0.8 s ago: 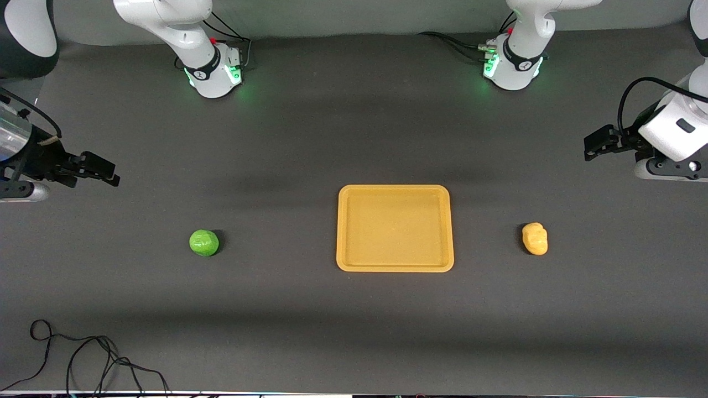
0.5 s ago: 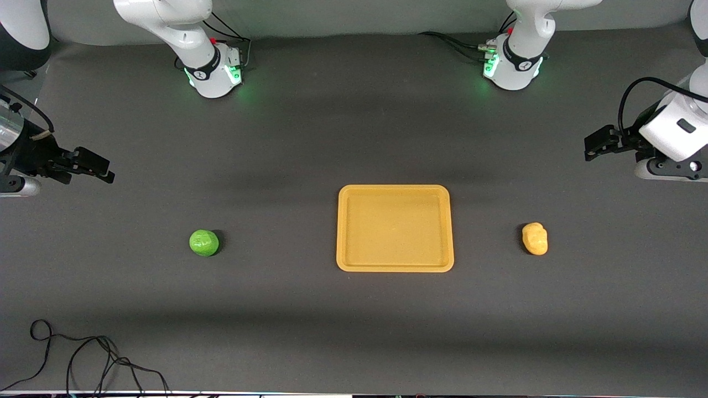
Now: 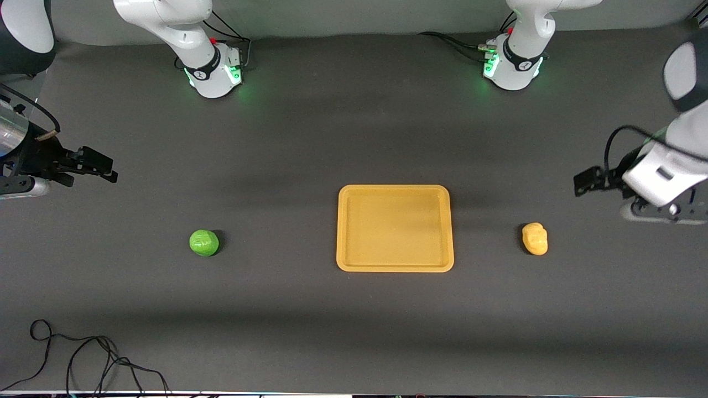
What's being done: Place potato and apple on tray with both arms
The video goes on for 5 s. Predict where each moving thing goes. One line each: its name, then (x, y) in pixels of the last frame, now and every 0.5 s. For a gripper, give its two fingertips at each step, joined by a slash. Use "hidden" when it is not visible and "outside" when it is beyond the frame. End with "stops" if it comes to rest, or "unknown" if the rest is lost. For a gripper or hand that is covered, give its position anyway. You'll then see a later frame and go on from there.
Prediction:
green apple: (204, 242) (204, 242) (204, 242) (204, 242) (204, 242) (205, 243) (206, 244) (242, 239) (334, 228) (371, 230) (377, 231)
yellow potato: (534, 238) (534, 238) (534, 238) (534, 238) hidden hidden hidden (435, 224) stops
robot's left gripper: (577, 193)/(621, 195) (537, 242)/(571, 243) (520, 242)/(551, 244) (521, 241)/(545, 244) (506, 229)/(527, 229) (426, 222)/(445, 221) (423, 229)/(445, 227) (456, 222)/(492, 219) (555, 179)/(602, 178) (579, 185)/(626, 186) (581, 195)/(628, 196)
robot's right gripper: (75, 183)/(115, 179) (77, 178)/(118, 175) (113, 203)/(149, 198) (169, 224)/(198, 220) (183, 235)/(211, 232) (192, 245)/(213, 243) (195, 244)/(218, 242) (213, 240)/(238, 238) (331, 222)/(355, 223) (360, 230)/(383, 232) (364, 229)/(386, 231)

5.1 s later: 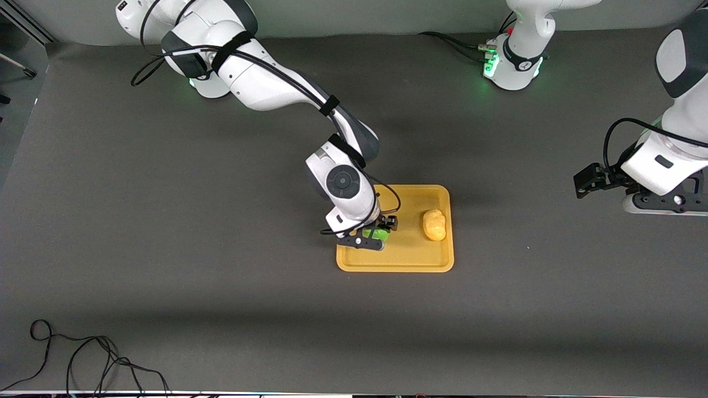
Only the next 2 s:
robot's right gripper: (365, 226)/(388, 229) (355, 232)/(386, 235) (217, 229)/(252, 231) (111, 208)/(149, 207) (64, 182)/(106, 181)

